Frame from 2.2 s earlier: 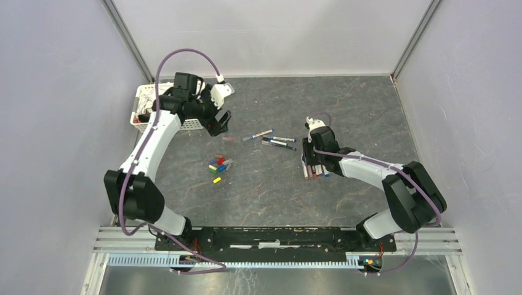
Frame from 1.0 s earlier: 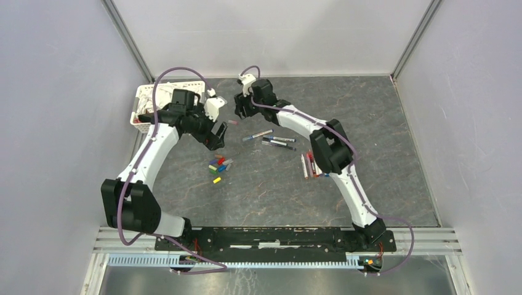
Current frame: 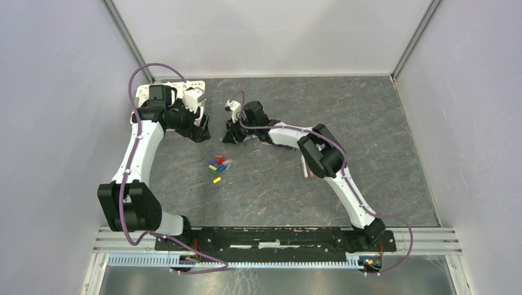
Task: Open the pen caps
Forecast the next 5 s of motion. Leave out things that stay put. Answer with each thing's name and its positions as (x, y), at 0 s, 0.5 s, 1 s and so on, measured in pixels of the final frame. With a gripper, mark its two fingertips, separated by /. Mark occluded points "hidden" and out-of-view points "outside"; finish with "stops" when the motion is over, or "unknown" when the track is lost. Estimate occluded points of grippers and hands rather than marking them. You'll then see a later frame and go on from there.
small translucent pink cap: (224, 141) (222, 149) (228, 154) (231, 157) stops
white marker with black cap: hidden hidden hidden hidden (275, 140) (276, 138) (276, 137) (276, 136) (272, 140) (271, 142) (262, 146)
robot's left gripper: (193, 127)/(210, 136) (194, 129)/(211, 139) (195, 130)/(211, 140) (197, 131)/(212, 141) (199, 132)/(214, 142) (200, 133)/(214, 143) (200, 133)/(214, 144) (201, 135)/(214, 145) (202, 137)/(215, 148) (203, 136)/(216, 147) (209, 146)/(218, 159)
robot's right gripper: (224, 140)/(226, 138) (226, 149)/(226, 149) (234, 157)/(237, 153) (264, 132)/(268, 128) (283, 148)/(287, 145) (284, 146)/(288, 142) (285, 136)/(289, 133) (284, 139)/(285, 138) (280, 147)/(281, 146) (272, 147)/(273, 145) (271, 148)/(271, 148)

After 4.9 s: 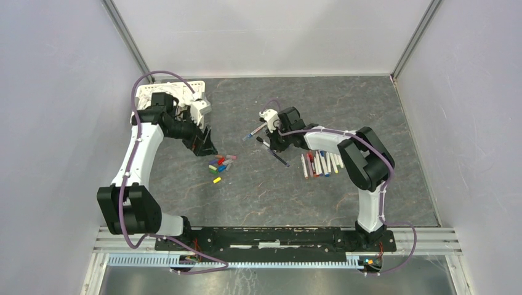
white marker with black cap: (266, 144) (248, 156) (242, 172) (242, 174) (242, 175) (274, 181) (301, 157) (304, 164) hidden hidden hidden
robot's left gripper: (207, 140)/(217, 152) (219, 155)/(222, 170) (233, 167)/(232, 178) (233, 174)/(233, 175) (233, 172)/(232, 173) (222, 154)/(222, 155) (225, 146)/(227, 149) (224, 147)/(228, 154) (219, 127)/(227, 140) (199, 112)/(213, 130) (220, 147)/(228, 165)
robot's right gripper: (271, 147)/(271, 147) (254, 159)/(254, 159) (247, 174)/(247, 174) (245, 179)/(246, 175) (241, 178)/(241, 178) (270, 182)/(270, 182) (302, 158)/(302, 158) (305, 160)/(308, 159) (294, 152)/(302, 150) (276, 160)/(281, 156) (275, 162)/(275, 162)

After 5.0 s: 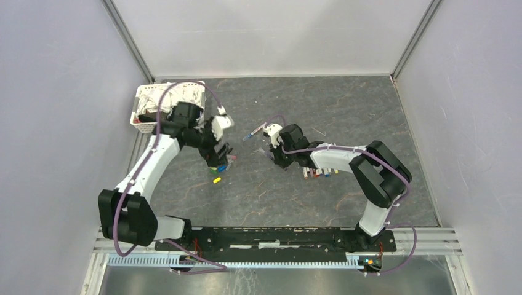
dark purple pen with clear cap: (272, 157) (260, 169) (257, 177) (262, 180) (268, 183) (276, 183) (289, 176) (302, 168) (311, 163) stops
robot's left gripper: (219, 144)/(227, 162) (233, 158)/(234, 178) (241, 171)/(240, 179) (243, 177)/(242, 180) (242, 177)/(241, 180) (222, 149)/(222, 152) (225, 147)/(226, 149) (222, 142)/(226, 149) (221, 130)/(229, 146) (218, 118)/(227, 137) (221, 121)/(228, 140)
robot's right gripper: (276, 161)/(276, 161) (262, 174)/(262, 174) (259, 177)/(259, 177) (255, 180)/(257, 176) (252, 181)/(252, 181) (273, 190)/(273, 190) (299, 156)/(299, 156) (308, 152)/(309, 152) (309, 156)/(314, 156) (313, 162)/(314, 162) (304, 155)/(310, 154)

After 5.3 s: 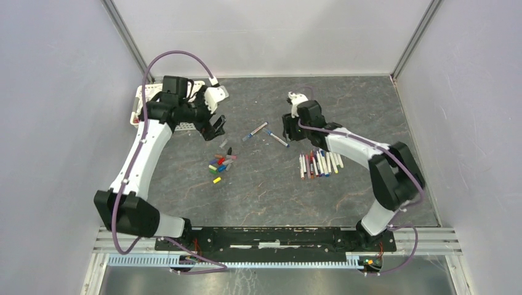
white marker with blue cap and blue end: (277, 139) (277, 139) (272, 153) (260, 169) (256, 174) (256, 175) (266, 182) (280, 193) (292, 184) (307, 171) (315, 164)
robot's left gripper: (213, 112)/(224, 132) (208, 118)/(220, 137) (226, 143)/(231, 163) (239, 155)/(238, 175) (245, 171)/(244, 176) (245, 174)/(244, 176) (243, 174)/(243, 177) (225, 149)/(224, 152) (237, 163)/(237, 166) (236, 159)/(237, 164) (236, 140)/(240, 154)
robot's right gripper: (284, 134)/(295, 131) (277, 144)/(282, 141) (278, 157)/(278, 157) (266, 174)/(266, 174) (261, 177)/(261, 177) (251, 184)/(252, 180) (248, 182)/(248, 181) (274, 200)/(275, 199) (278, 173)/(278, 173) (306, 156)/(308, 156) (311, 160)/(313, 159)

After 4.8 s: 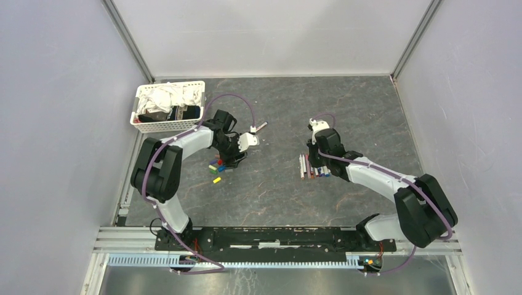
white marker with blue cap and brown end: (255, 131) (255, 131) (255, 131) (255, 132) (256, 134) (257, 137) (258, 139) (254, 159) (254, 171) stops
robot's left gripper: (235, 156)/(237, 166) (232, 114)/(240, 134) (220, 108)/(230, 129) (206, 103)/(221, 122) (216, 124)/(226, 143) (215, 124)/(225, 144) (216, 127)/(225, 146) (221, 147)/(224, 168) (238, 154)/(236, 175) (243, 170)/(243, 173) (244, 172)/(244, 175)
robot's right gripper: (310, 158)/(312, 157) (311, 160)/(314, 159) (310, 156)/(314, 155) (263, 129)/(273, 123) (247, 124)/(255, 113) (256, 139)/(262, 128) (264, 144)/(265, 142) (263, 163)/(263, 163) (260, 174)/(260, 174) (260, 174)/(260, 174) (253, 179)/(254, 175)

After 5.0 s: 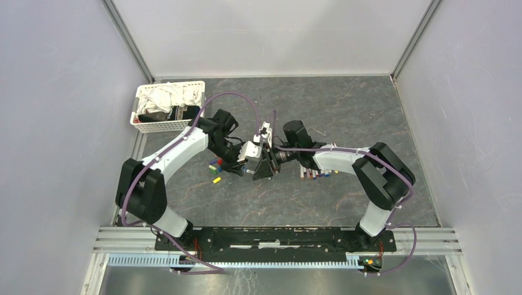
white marker with blue cap and brown end: (256, 173) (257, 173) (258, 173) (272, 177) (279, 190) (268, 180) (267, 179) (266, 177) (264, 170) (285, 179) (298, 209)
robot's left gripper: (244, 172)/(243, 175) (244, 173)/(243, 176) (243, 172)/(243, 175) (211, 141)/(211, 141) (252, 161)/(245, 185) (257, 172)/(254, 182) (254, 177)/(253, 181) (253, 177)/(252, 180) (251, 168)/(250, 171) (223, 149)/(222, 152) (216, 157)/(215, 159)
robot's right gripper: (252, 179)/(253, 176) (249, 178)/(249, 176) (250, 177)/(250, 177) (286, 202)/(286, 202) (270, 186)/(270, 186) (258, 181)/(258, 181) (257, 180)/(258, 180) (257, 180)/(257, 180) (255, 170)/(255, 170) (276, 182)/(276, 182) (288, 200)/(288, 200)

